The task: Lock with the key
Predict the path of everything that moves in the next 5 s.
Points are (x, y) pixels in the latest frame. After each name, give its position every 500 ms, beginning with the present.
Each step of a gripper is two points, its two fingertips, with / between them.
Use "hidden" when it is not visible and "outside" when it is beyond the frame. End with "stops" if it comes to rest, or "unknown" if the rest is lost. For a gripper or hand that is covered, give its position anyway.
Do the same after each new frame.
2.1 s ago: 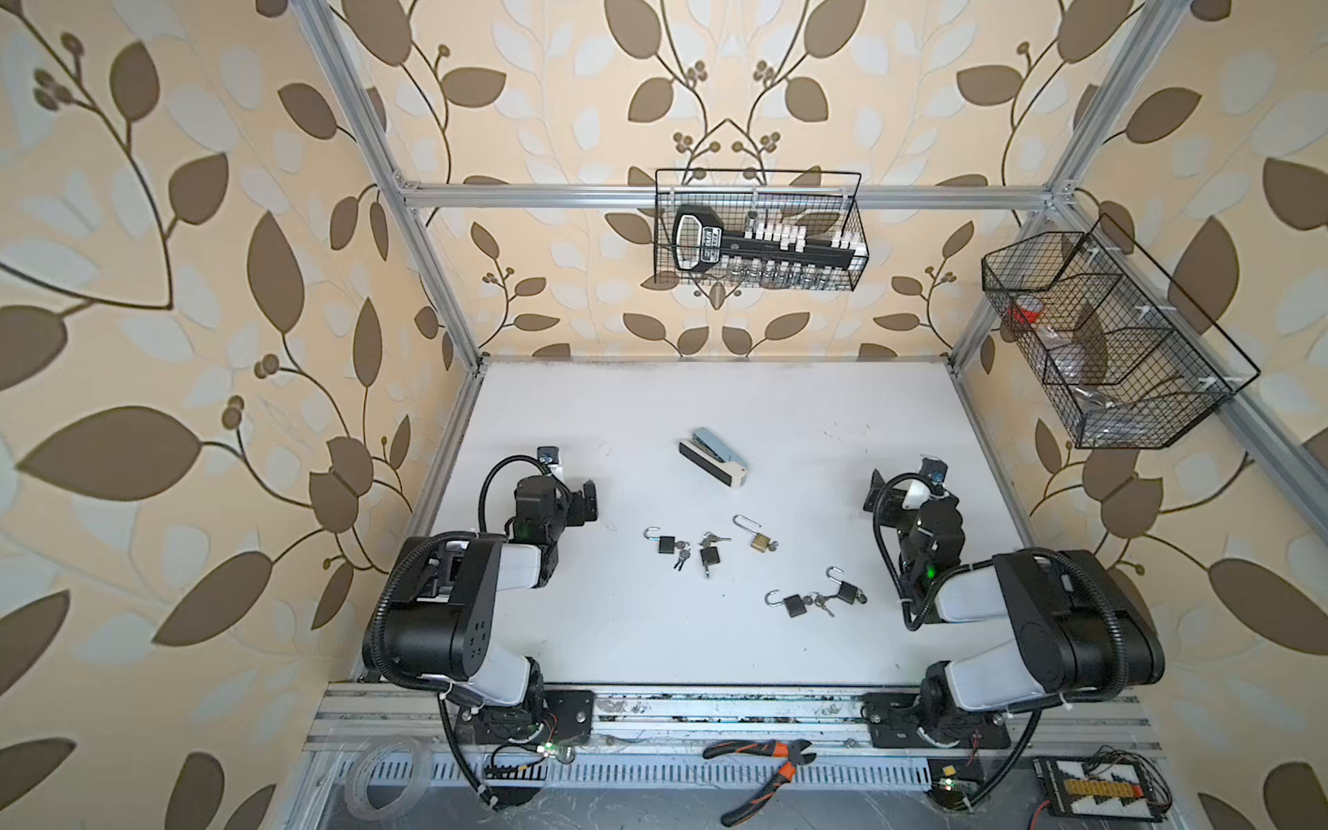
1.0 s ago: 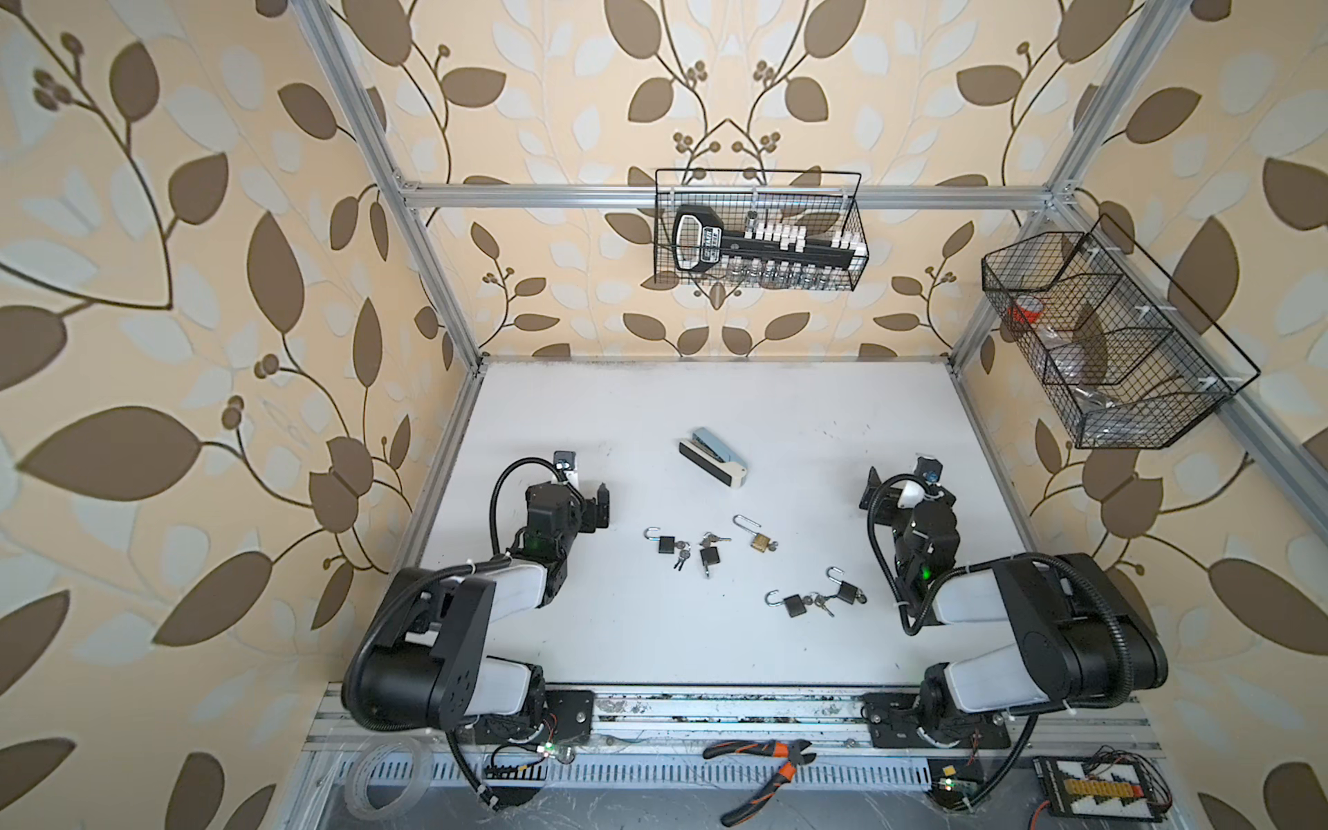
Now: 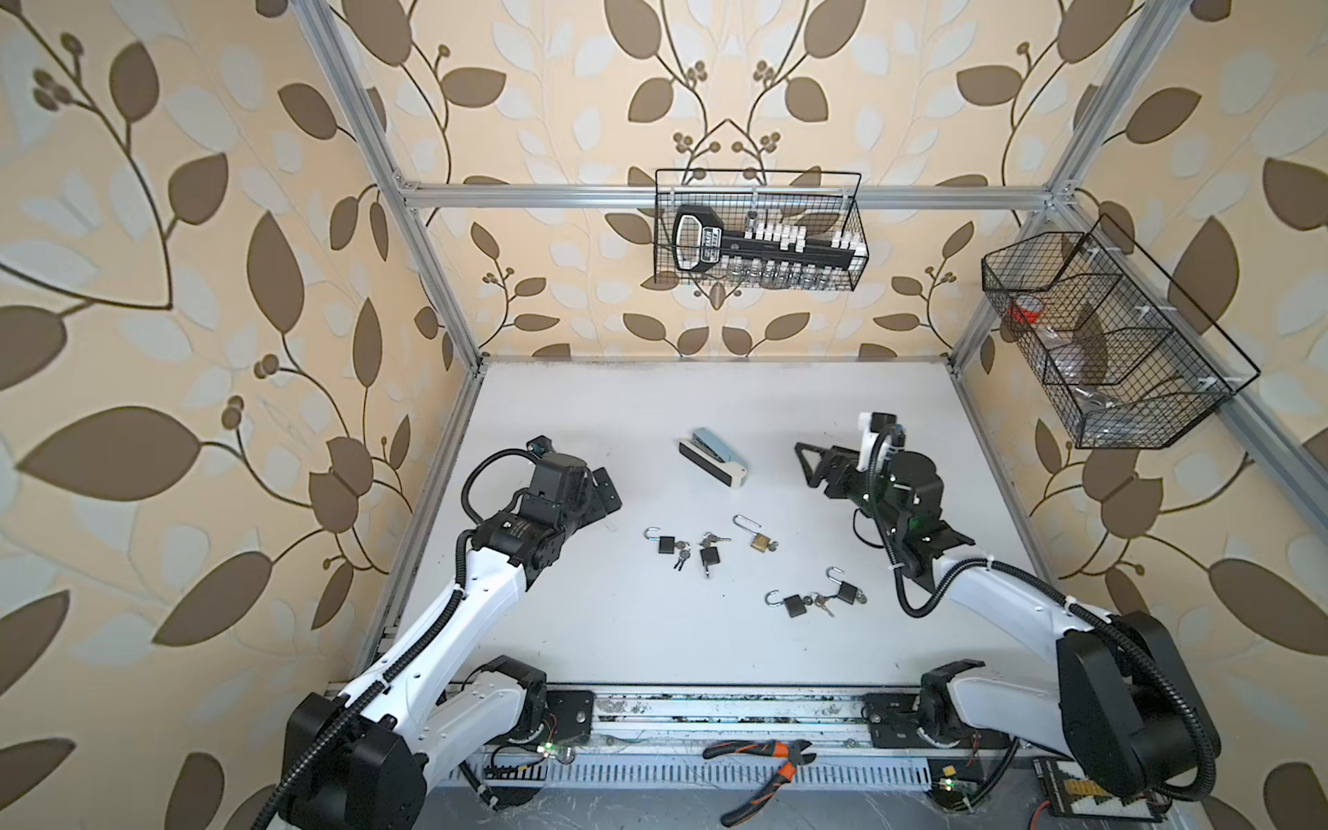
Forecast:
black padlock: (662, 542) (662, 542) (662, 542) (662, 542) (662, 542) (663, 541) (673, 527) (697, 481) (715, 495) (722, 523) (724, 529)
robot's left gripper: (560, 506)/(610, 483) (578, 513)/(621, 488) (560, 515)/(595, 481) (560, 518)/(595, 484) (559, 519)/(594, 486) (559, 524)/(594, 490) (539, 487)/(579, 461) (557, 440)/(597, 438) (649, 447)/(672, 500) (698, 486)/(700, 539) (717, 515)/(714, 552)
robot's right gripper: (796, 447)/(829, 450) (674, 528)/(705, 488) (668, 555)/(680, 514) (671, 553)/(678, 521) (664, 556)/(669, 528) (662, 551)/(664, 537) (671, 531)/(675, 517) (691, 489)/(697, 476) (715, 508)/(718, 492) (726, 541)/(724, 523) (729, 549)/(725, 531)

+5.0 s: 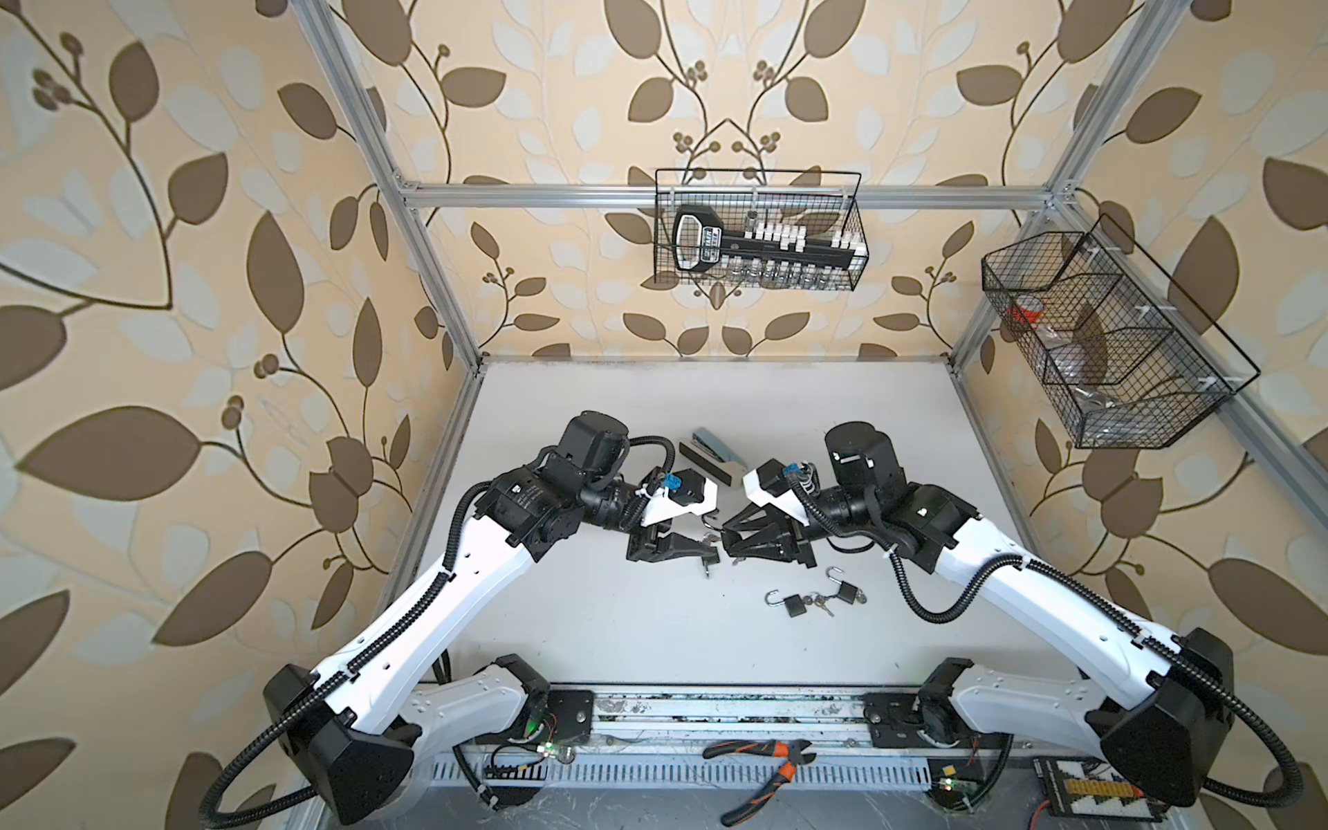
black padlock: (724, 529) (725, 532) (726, 533) (727, 534) (728, 535) (728, 531) (730, 492) (735, 429) (745, 428) (756, 440) (757, 440)
silver keys on ring: hidden hidden hidden hidden hidden hidden (755, 504) (754, 443) (769, 443) (784, 458) (786, 463)
robot's left gripper: (717, 515)/(714, 552) (716, 523)/(714, 546) (713, 531)/(713, 534) (712, 524)/(711, 536) (711, 526)/(711, 538) (711, 531)/(711, 534) (722, 494)/(723, 496) (716, 432)/(718, 434) (730, 434)/(731, 436) (739, 442)/(740, 444) (739, 441)/(740, 443)
robot's right gripper: (729, 549)/(725, 531) (729, 551)/(725, 533) (729, 551)/(725, 533) (730, 550)/(726, 533) (732, 553)/(728, 534) (732, 551)/(728, 532) (744, 509)/(752, 464) (782, 442)/(786, 409) (780, 439)/(779, 405) (769, 456)/(766, 434) (772, 449)/(770, 437)

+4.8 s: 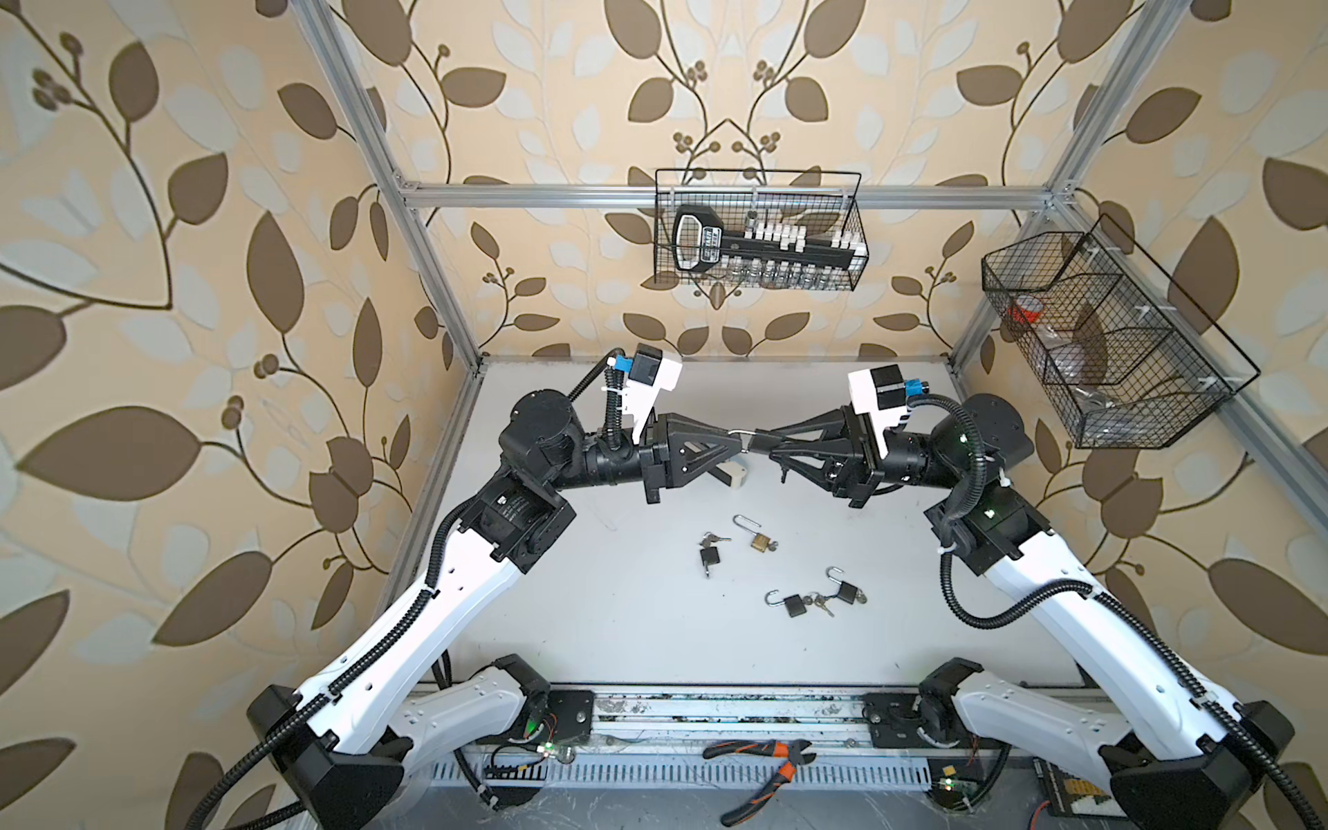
black padlock: (757, 440) (757, 440) (755, 449) (752, 447) (748, 446) (742, 454) (737, 463) (739, 464) (737, 464) (714, 451) (683, 486)
silver keys on ring: (784, 465) (789, 461) (787, 470) (783, 466) (780, 465) (772, 472) (763, 479) (761, 477) (761, 477) (784, 466) (803, 446)
robot's left gripper: (739, 441)/(740, 443) (739, 441)/(740, 443) (735, 449)/(735, 451) (738, 449)/(738, 451) (741, 446)/(741, 448) (719, 449)/(720, 451) (723, 461)/(723, 463) (723, 462)/(724, 464) (723, 461)/(723, 462) (702, 446)/(703, 447) (680, 485)/(682, 485)
robot's right gripper: (772, 450)/(770, 436) (772, 444)/(771, 440) (769, 451)/(768, 448) (764, 447)/(762, 444) (762, 444)/(761, 440) (795, 447)/(793, 415) (780, 464)/(771, 444) (763, 464)/(761, 459) (763, 462)/(763, 461) (792, 445)/(792, 445) (808, 441)/(809, 441)

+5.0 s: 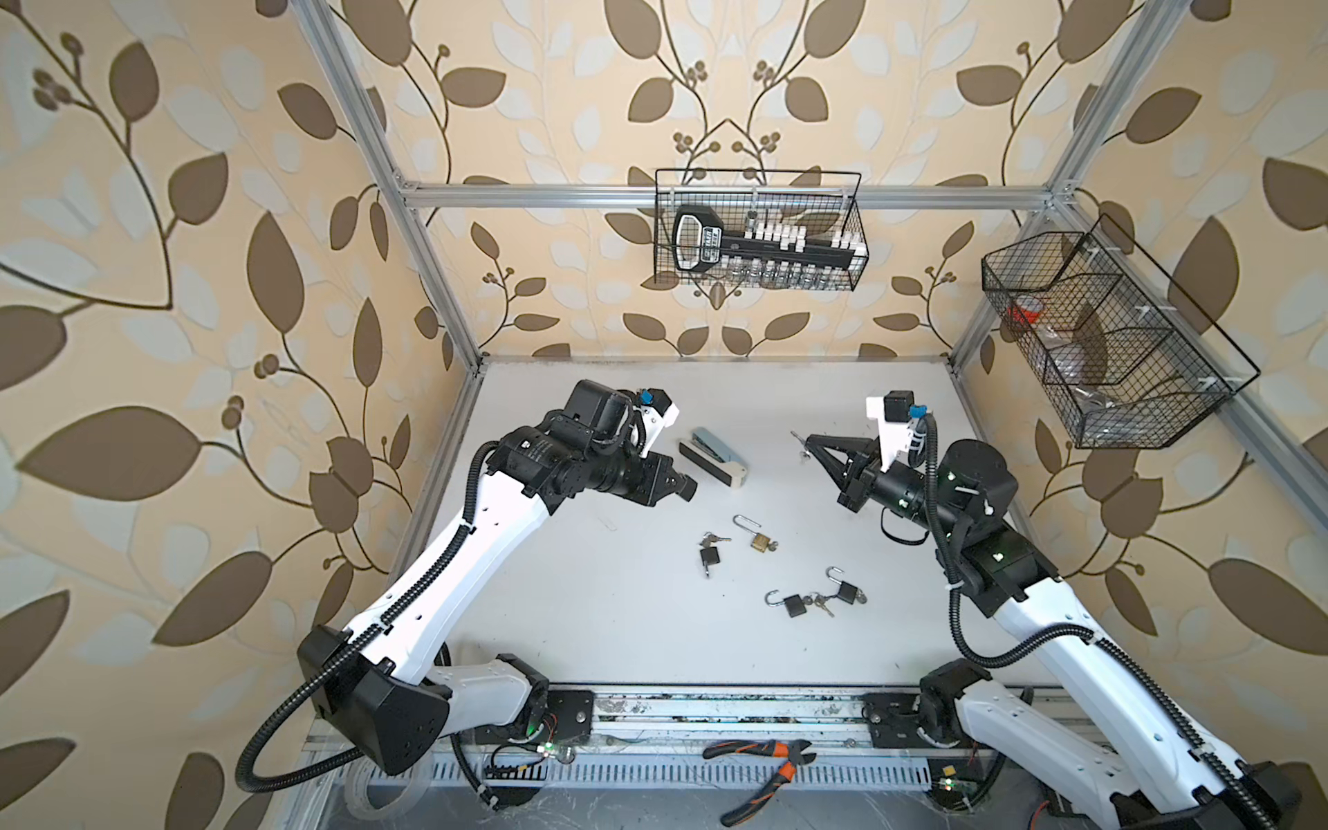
black padlock: (683, 486) (666, 496) (655, 501) stops
silver keys on ring: (803, 446) (795, 471) (802, 479) (803, 484) (799, 488) (797, 497) hidden hidden hidden hidden (666, 510)
robot's left gripper: (680, 485)/(682, 485) (665, 494)/(666, 494) (655, 502)/(656, 502) (650, 507)/(652, 507) (647, 504)/(650, 504) (628, 484)/(653, 489) (604, 421)/(650, 430) (564, 466)/(608, 455) (570, 467)/(612, 455) (571, 467)/(613, 455) (560, 470)/(605, 456)
robot's right gripper: (808, 441)/(809, 440) (802, 467)/(802, 467) (814, 478)/(815, 478) (809, 479)/(810, 479) (806, 483)/(807, 483) (809, 488)/(810, 488) (707, 533)/(707, 532) (665, 539)/(666, 539) (665, 510)/(666, 510) (667, 497)/(668, 497) (655, 498)/(673, 495)

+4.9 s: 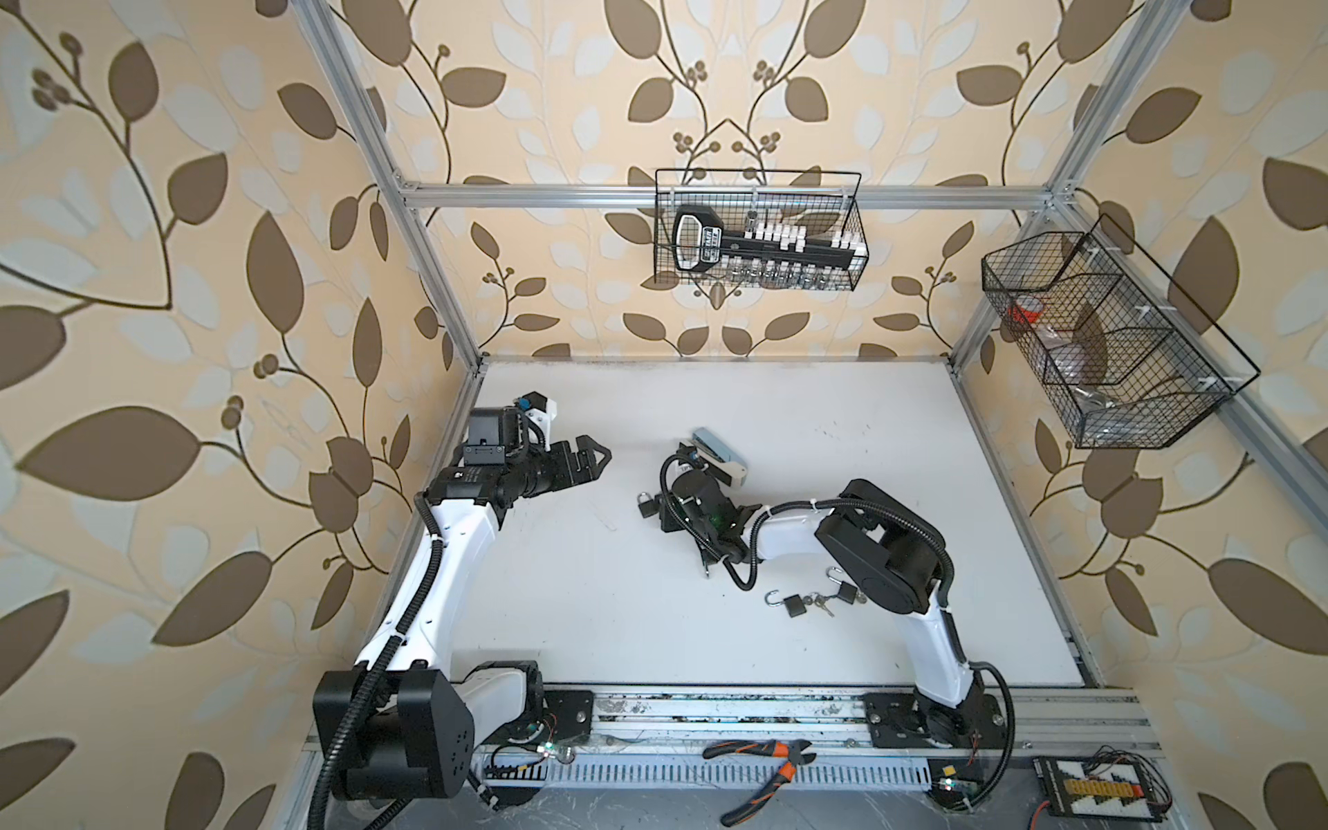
black padlock: (710, 560) (710, 560) (710, 560) (710, 560) hidden hidden hidden (728, 515) (731, 522) stops
silver keys on ring: hidden (714, 539) (714, 539) (714, 539) hidden hidden hidden (751, 510) (754, 525) (757, 535) (759, 537)
robot's left gripper: (566, 468)/(609, 455) (601, 478)/(649, 474) (640, 529)/(685, 518) (671, 561)/(717, 566) (687, 573)/(721, 575) (702, 570)/(717, 571) (699, 571)/(701, 571) (713, 523)/(715, 525) (708, 520)/(709, 523) (714, 533)/(715, 536) (716, 529)/(716, 531)
robot's right gripper: (658, 497)/(672, 495) (694, 495)/(714, 487) (713, 555)/(738, 545) (768, 509)/(790, 508) (792, 516)/(812, 516) (799, 515)/(819, 515) (813, 509)/(825, 510) (807, 490)/(824, 485) (791, 490)/(811, 457) (746, 549)/(746, 506) (736, 549)/(737, 525)

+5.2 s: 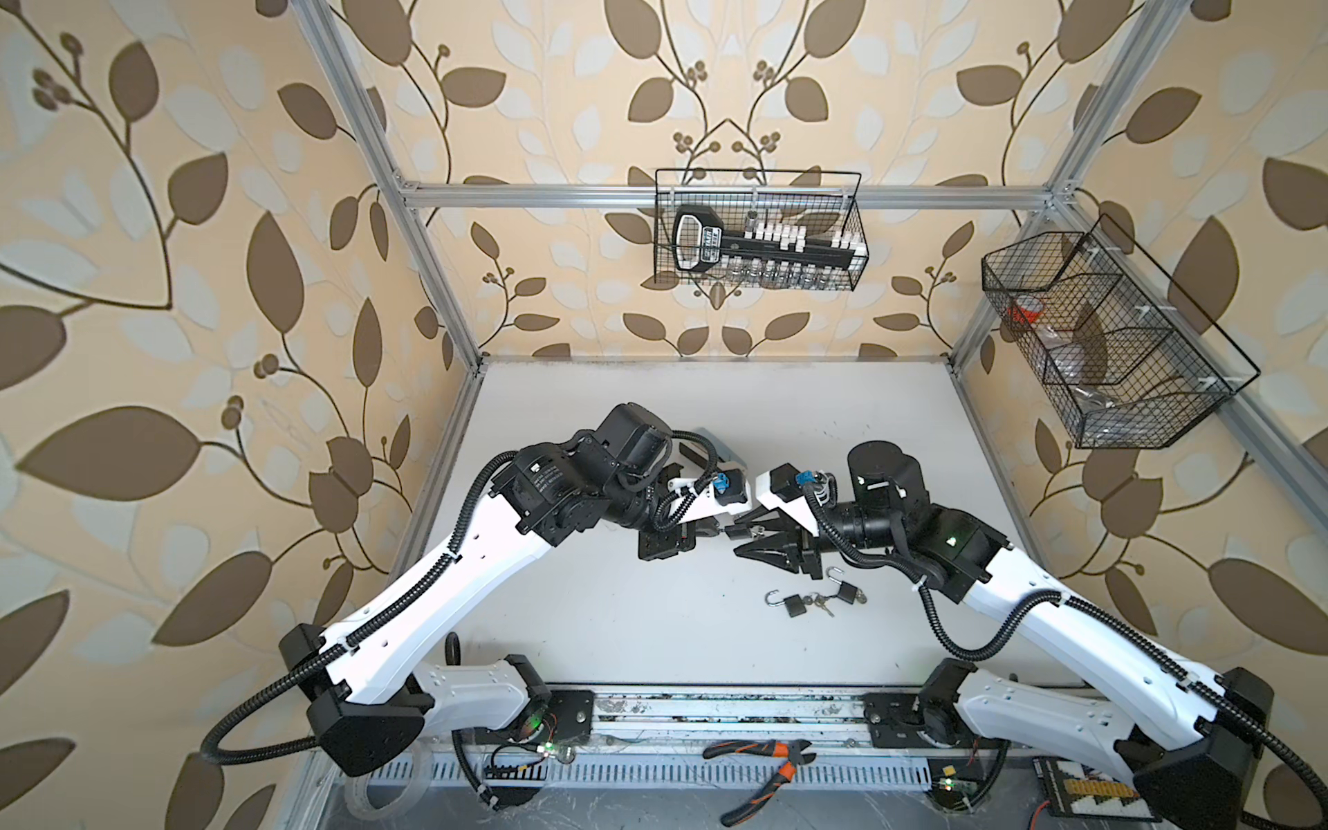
black padlock: (735, 529) (735, 531) (739, 517) (747, 492) (751, 506) stops
silver keys on ring: (759, 537) hidden hidden hidden hidden hidden (784, 517) stops
robot's left gripper: (715, 530)/(715, 533) (715, 531)/(715, 534) (711, 484)/(725, 543) (689, 459)/(733, 489) (697, 463)/(736, 480) (713, 481)/(742, 497) (726, 490)/(740, 503) (725, 488)/(738, 513) (736, 509)/(739, 518) stops
robot's right gripper: (735, 550)/(736, 526) (735, 539)/(735, 532) (745, 525)/(747, 518) (749, 497)/(752, 490) (753, 514)/(755, 507) (754, 511)/(756, 503) (763, 498)/(764, 491) (759, 503)/(759, 496) stops

